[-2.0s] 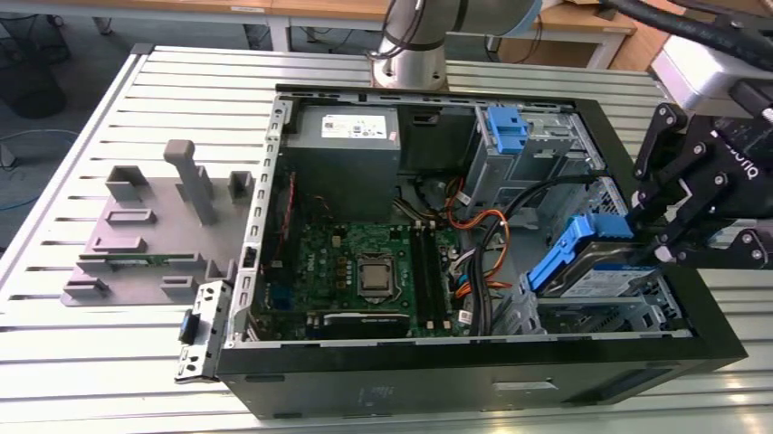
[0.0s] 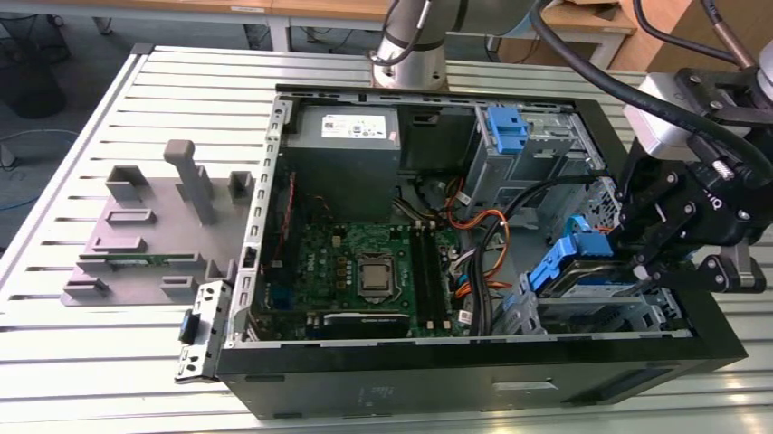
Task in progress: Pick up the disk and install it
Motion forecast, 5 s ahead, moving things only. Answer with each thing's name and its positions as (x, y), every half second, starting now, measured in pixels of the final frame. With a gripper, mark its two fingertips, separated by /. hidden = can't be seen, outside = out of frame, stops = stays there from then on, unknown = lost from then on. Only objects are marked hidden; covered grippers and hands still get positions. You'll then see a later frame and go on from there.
hard disk in blue caddy: (570, 280) (567, 286) (563, 292) (560, 298) stops
black robot gripper: (609, 240)/(617, 276) (605, 241)/(616, 278) (602, 243)/(616, 281) (599, 244)/(615, 283) (595, 244)/(610, 283) (590, 244)/(606, 283) stops

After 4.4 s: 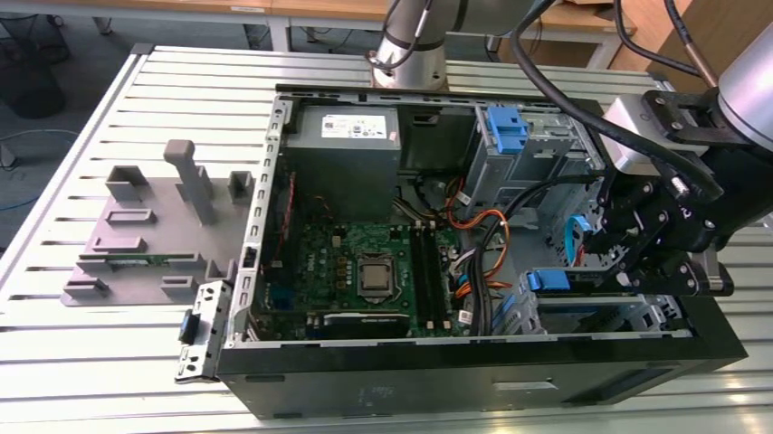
black robot gripper: (586, 246)/(600, 287) (587, 244)/(601, 285) (587, 243)/(602, 284) (587, 242)/(603, 283) (588, 241)/(604, 282) (588, 241)/(604, 281) (588, 241)/(604, 280) (590, 238)/(607, 278) (592, 236)/(610, 274) stops

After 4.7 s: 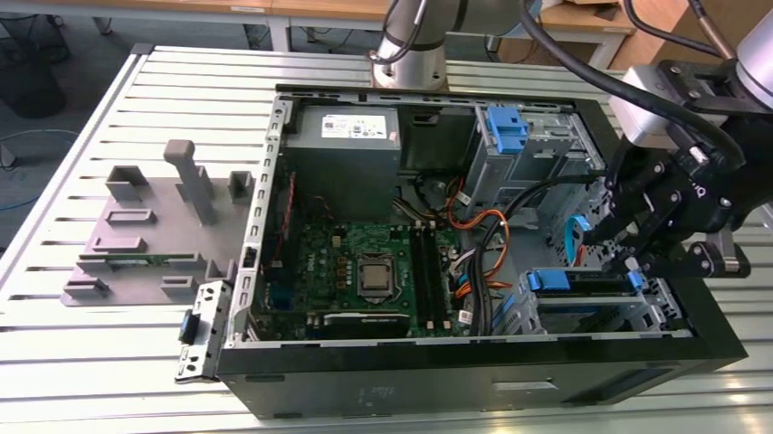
black robot gripper: (589, 234)/(608, 271) (588, 231)/(606, 268) (587, 229)/(604, 265) (586, 226)/(602, 262) (585, 225)/(600, 260) (584, 225)/(599, 260) (582, 225)/(597, 259) stops

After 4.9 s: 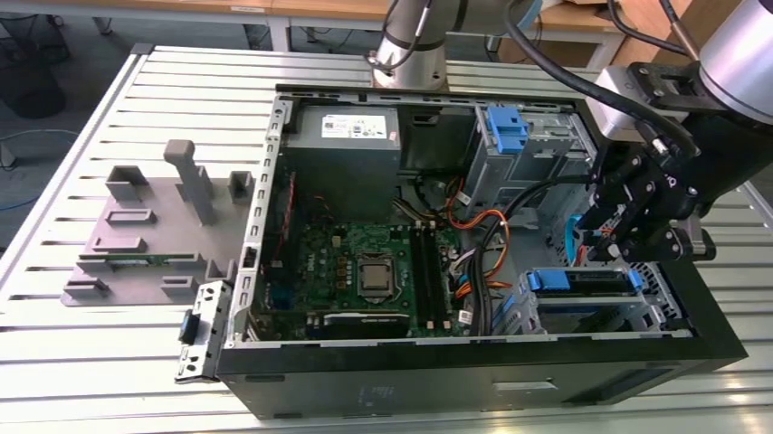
black robot gripper: (577, 224)/(592, 258) (577, 224)/(592, 258) (577, 225)/(591, 257) (578, 228)/(589, 254) (579, 232)/(587, 251) (580, 236)/(585, 248) stops

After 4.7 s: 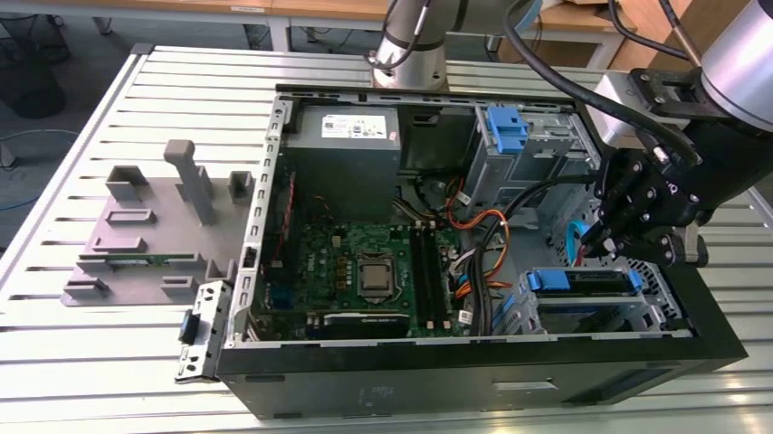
black robot gripper: (581, 241)/(586, 252) (581, 241)/(586, 252) (582, 244)/(587, 255) (586, 251)/(591, 263) (588, 254)/(593, 267) (589, 256)/(594, 269) stops

